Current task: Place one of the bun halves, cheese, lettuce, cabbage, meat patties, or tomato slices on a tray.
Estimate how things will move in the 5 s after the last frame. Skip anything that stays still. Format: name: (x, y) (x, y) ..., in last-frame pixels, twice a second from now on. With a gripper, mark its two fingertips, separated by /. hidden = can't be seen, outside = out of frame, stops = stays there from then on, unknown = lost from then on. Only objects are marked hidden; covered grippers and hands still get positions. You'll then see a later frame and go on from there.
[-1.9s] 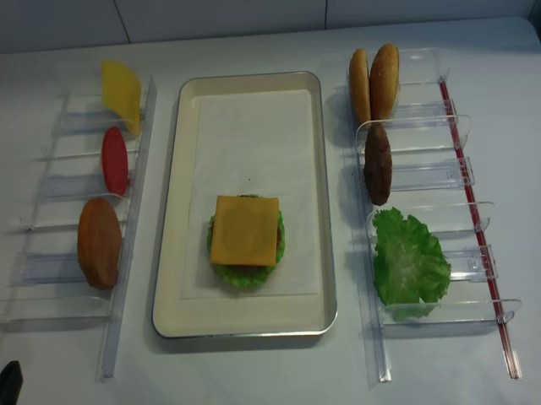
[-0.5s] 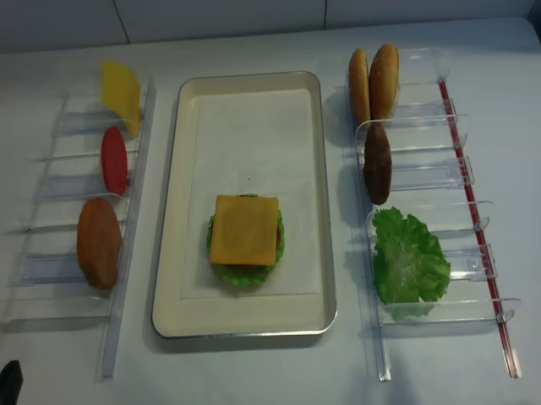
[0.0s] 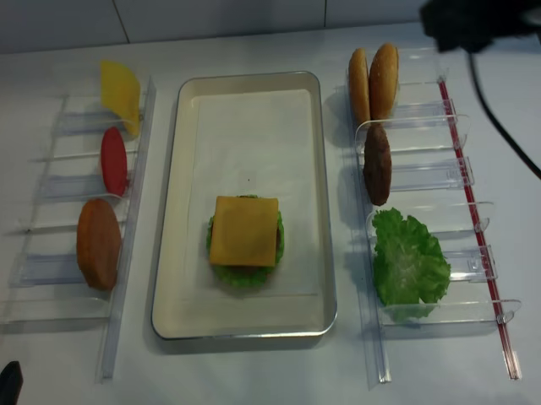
sesame top bun half: (360, 87) (360, 87) (360, 87) (360, 87) (360, 87) (360, 87) (361, 83) (356, 31) (384, 44) (426, 107) (344, 127)
right gripper: (425, 24)/(443, 44) outside (353, 32)/(385, 23) (348, 55)/(379, 47) (345, 74)/(376, 67) (347, 82)/(373, 76) (349, 76)/(372, 71) outside outside (403, 77)/(422, 84) (331, 97)/(349, 104)

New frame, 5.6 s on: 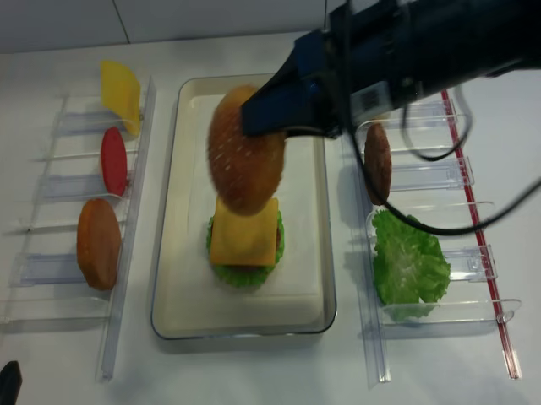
sesame top bun half: (246, 150) (231, 178) (235, 200) (241, 219) (240, 219) (240, 222) (246, 231) stops
right gripper: (244, 121)/(262, 128) (231, 150)/(249, 158) (234, 173)/(251, 180) (240, 194)/(256, 200) (240, 195)/(256, 201) (240, 198)/(256, 205) (234, 202)/(265, 216) (236, 201)/(268, 211) (250, 176)/(283, 178) (299, 123)/(341, 111) (365, 151)/(410, 153)

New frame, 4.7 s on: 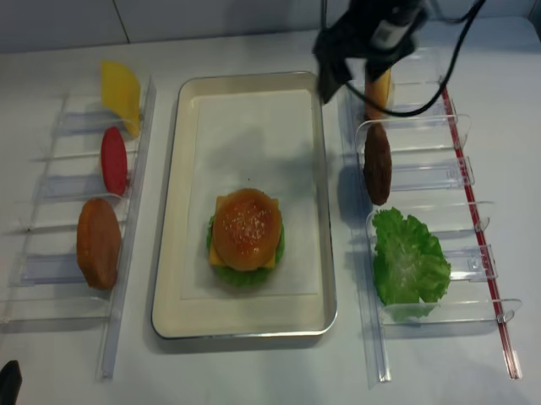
right gripper: (325, 98)/(372, 78) (388, 180)/(432, 195) (451, 263)/(492, 312) outside outside outside outside outside outside outside outside

